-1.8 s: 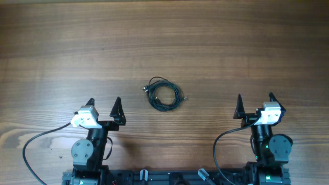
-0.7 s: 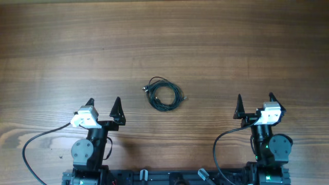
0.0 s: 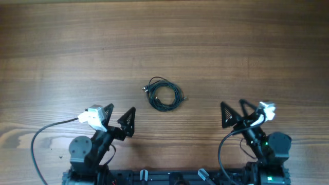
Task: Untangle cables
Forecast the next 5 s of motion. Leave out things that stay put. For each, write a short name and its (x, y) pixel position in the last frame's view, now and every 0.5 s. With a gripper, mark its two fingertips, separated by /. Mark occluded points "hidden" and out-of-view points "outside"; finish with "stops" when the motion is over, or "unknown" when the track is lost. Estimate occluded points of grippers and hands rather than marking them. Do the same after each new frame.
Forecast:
robot's left gripper: (112, 104)/(133, 107) (104, 97)/(127, 99) (118, 109)/(137, 114) (102, 93)/(122, 87) (127, 86)/(140, 86) (150, 89)/(162, 90) (149, 83)/(161, 85) (150, 86)/(162, 88) (149, 88)/(161, 89) (150, 76)/(162, 77) (147, 81)/(160, 82)
robot's right gripper: (222, 104)/(239, 101) (213, 121)/(222, 114) (209, 132)/(218, 116) (211, 83)/(237, 85) (208, 92)/(234, 89) (197, 113)/(223, 104) (197, 115)/(223, 106) (197, 116)/(224, 107) (196, 115)/(223, 106) (192, 110)/(218, 103) (193, 112)/(220, 105)

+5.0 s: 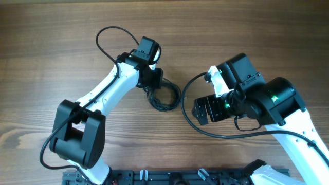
thin black cable: (163, 93) (163, 93) (162, 91) (160, 88) (154, 80) (150, 83) (147, 85) (147, 85) (145, 85) (140, 83) (139, 84)
thick black USB cable: (164, 96) (164, 96) (163, 95) (162, 94) (158, 85) (156, 82) (153, 80) (153, 80) (151, 80) (145, 79) (145, 80)
slim black cable with small plugs: (166, 96) (166, 96) (165, 95) (163, 95) (160, 85) (157, 83) (154, 80) (154, 80) (152, 80) (145, 80) (145, 81)
robot's left gripper: (147, 81)/(160, 82) (146, 83)/(158, 84) (154, 86)/(154, 86) (153, 73)/(153, 73) (146, 55)/(147, 55) (113, 59)/(135, 60) (105, 73)/(121, 72) (108, 78)/(124, 77) stops
robot's right gripper: (193, 112)/(220, 105) (194, 113)/(220, 106) (194, 113)/(220, 106) (193, 104)/(220, 97) (183, 91)/(207, 81) (159, 90)/(179, 77) (146, 82)/(163, 73) (161, 80)/(180, 84) (153, 74)/(171, 81) (157, 89)/(158, 89) (171, 88)/(173, 88)

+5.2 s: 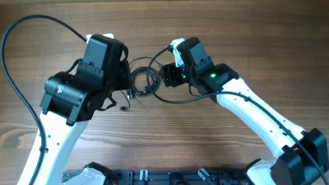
thin black cable: (139, 84) (139, 84) (139, 84) (139, 84) (140, 84) (143, 87) (143, 78) (151, 70) (161, 77) (195, 80) (194, 82)
thick black USB cable: (145, 80) (144, 80) (144, 80) (144, 80) (146, 80) (148, 80) (148, 69) (149, 62) (150, 72) (167, 85) (166, 85)
slim black cable with small plugs: (145, 81) (144, 81) (144, 81) (144, 81) (146, 81) (149, 81) (149, 69) (154, 64) (159, 76) (183, 86) (184, 85)
robot's left gripper: (107, 72)/(125, 70) (59, 72)/(71, 63) (107, 70)/(120, 67) (124, 63)/(136, 66) (130, 69)/(140, 73) (137, 74)/(141, 76) (141, 59)/(141, 59) (148, 43)/(149, 43) (147, 50)/(147, 50) (110, 47)/(129, 59) (119, 49)/(136, 59)
robot's right gripper: (160, 73)/(177, 67) (157, 93)/(174, 80) (158, 78)/(180, 64) (184, 107)/(207, 86) (179, 121)/(200, 99) (175, 118)/(196, 97) (176, 114)/(199, 95) (170, 88)/(195, 72) (167, 58)/(196, 47) (221, 53)/(221, 53) (199, 63)/(203, 62)

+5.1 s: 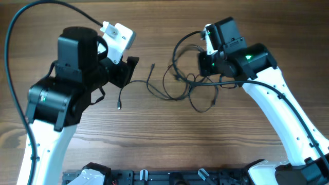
thin black cable: (194, 82) (194, 84) (193, 85) (193, 85) (189, 82) (188, 81) (189, 78) (201, 62) (228, 46) (255, 47) (319, 94)
slim black cable with small plugs: (184, 85) (183, 84) (182, 84) (182, 84) (179, 81) (176, 80) (177, 79) (182, 76) (188, 77) (193, 83) (194, 85)
robot's left gripper: (120, 49)/(137, 59) (122, 50)/(138, 60) (127, 53)/(140, 60) (126, 54)/(140, 61) (126, 56)/(140, 63) (126, 56)/(140, 63) (126, 56)/(140, 63) (126, 56)/(140, 63) (141, 65)/(153, 74) (165, 82)/(172, 92) (169, 83)/(176, 93)
robot's right gripper: (200, 62)/(212, 60) (199, 73)/(228, 70) (195, 81)/(218, 89) (191, 86)/(206, 99) (188, 82)/(197, 90) (193, 87)/(193, 87) (190, 71)/(190, 71) (249, 20)/(249, 20) (270, 9)/(271, 9) outside outside

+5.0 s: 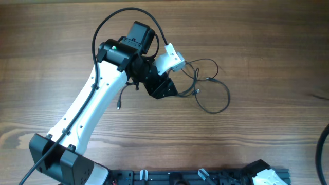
thin black cable: (324, 98) hidden (289, 63) (297, 69) (300, 86) (300, 86) (300, 86) (300, 86) (302, 86) (327, 69) hidden
robot's right gripper: outside outside outside outside outside (293, 57)/(313, 75) (307, 63)/outside (300, 80)/(326, 88) (307, 90)/(308, 90) outside outside

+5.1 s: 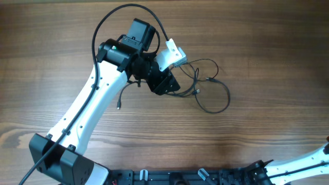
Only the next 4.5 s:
robot's left gripper: (172, 76)/(178, 88) (166, 54)/(176, 62) (103, 59)/(114, 56) (116, 63)/(128, 63) (121, 63)/(132, 64) stops
robot's right gripper: outside (291, 38)/(309, 52) (205, 60)/(228, 56) (184, 69)/(202, 86) (181, 71)/(191, 84) (175, 58)/(187, 75) (183, 70)/(183, 70) (173, 57)/(185, 73) (180, 54)/(187, 74) (184, 63)/(185, 67)

